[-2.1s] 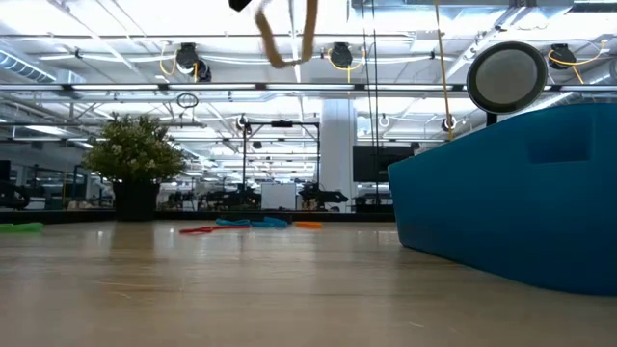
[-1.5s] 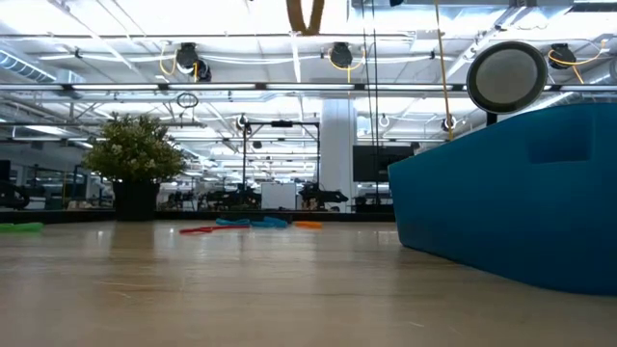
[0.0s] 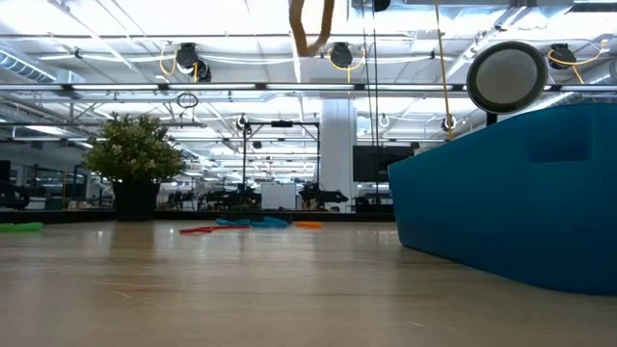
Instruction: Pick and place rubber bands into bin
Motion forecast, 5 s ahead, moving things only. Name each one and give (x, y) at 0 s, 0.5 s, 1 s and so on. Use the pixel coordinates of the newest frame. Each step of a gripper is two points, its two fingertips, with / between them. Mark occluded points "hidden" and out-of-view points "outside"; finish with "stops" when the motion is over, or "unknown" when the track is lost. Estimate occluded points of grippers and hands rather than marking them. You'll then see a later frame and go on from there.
tan rubber band: (311, 21) (300, 34) (377, 47) (477, 58) hidden hidden hidden hidden hidden hidden hidden
robot's left gripper: outside outside outside (239, 16)/outside (240, 20)/outside (240, 21)/outside (240, 21)/outside (240, 21)/outside (225, 31)/(228, 10) (144, 75)/(146, 66) (35, 157)/(43, 163)
robot's right gripper: outside outside outside outside outside outside outside outside (568, 33)/(547, 81) outside outside

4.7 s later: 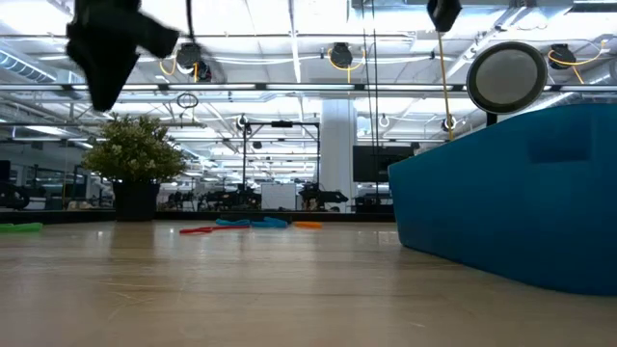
green rubber band: (19, 227) (19, 227) (18, 227) (16, 227) (15, 228) (14, 228) (46, 213) (156, 125) (265, 13) hidden hidden
robot's left gripper: (96, 112)/(102, 110) (37, 187)/(46, 192) (12, 221)/(21, 227) (14, 231)/(24, 238) (21, 231)/(22, 238) (20, 235)/(20, 237) (36, 228)/(36, 229) (180, 112)/(180, 111) outside outside outside

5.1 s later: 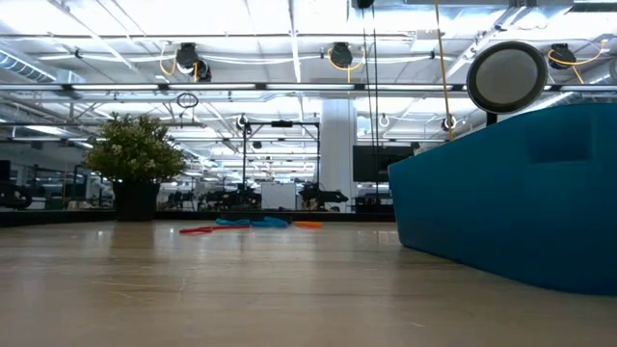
green rubber band: hidden hidden hidden hidden hidden (401, 12) (502, 86) hidden hidden hidden hidden
robot's left gripper: outside outside outside outside outside outside outside outside outside (243, 28)/(243, 8) (210, 145)/(212, 142)
robot's right gripper: outside outside outside outside outside outside (507, 106)/(507, 106) (576, 193)/(575, 193) (560, 172)/(552, 182) (469, 29)/(466, 61) outside

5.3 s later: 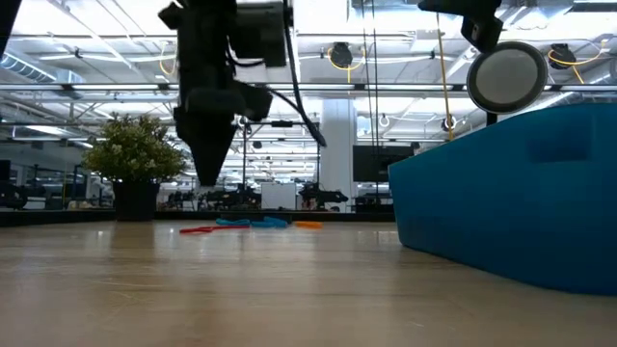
red rubber band: (213, 229) (213, 229) (213, 229) (213, 229) (212, 229) (216, 187) (251, 93) (283, 31) (293, 20) (301, 19) (296, 21)
robot's left gripper: (206, 183)/(210, 184) (204, 215)/(209, 218) (200, 230)/(205, 233) (201, 231)/(203, 233) (201, 231)/(202, 231) (211, 158)/(211, 158) (256, 14)/(256, 13) outside outside outside outside
robot's right gripper: outside/(419, 5) outside/(413, 14) outside/(413, 14) outside/(413, 13) outside/(413, 13) outside/(413, 13) outside outside outside outside outside

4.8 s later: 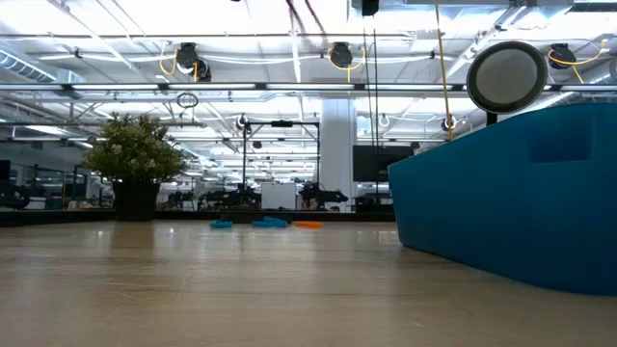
red rubber band: (308, 20) (278, 23) (280, 27) (281, 31) (437, 64) hidden hidden hidden hidden hidden hidden
robot's left gripper: outside outside outside outside outside outside (272, 15)/outside (271, 25)/(271, 3) (261, 79)/(269, 66) (236, 169)/(248, 168) (224, 207)/(239, 208)
robot's right gripper: outside outside outside outside (422, 22)/(422, 22) (573, 120)/(573, 120) (610, 167)/(607, 170) (610, 131)/(589, 155) outside outside outside

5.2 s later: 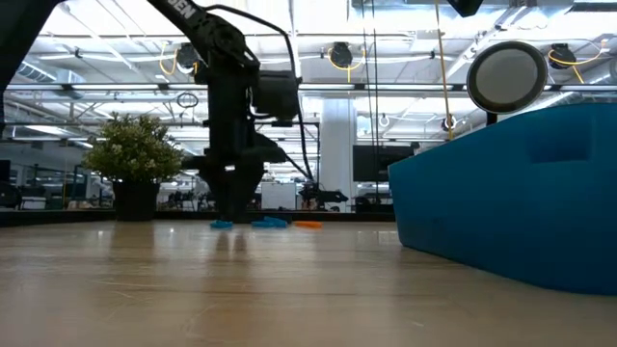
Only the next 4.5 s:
blue rubber band: (221, 225) (221, 225) (234, 206) (246, 188) (271, 94) (291, 9) hidden hidden hidden hidden
robot's left gripper: (226, 213)/(240, 214) (225, 225)/(240, 226) (231, 226)/(234, 226) (237, 208)/(237, 208) (285, 50)/(285, 49) outside outside outside outside outside

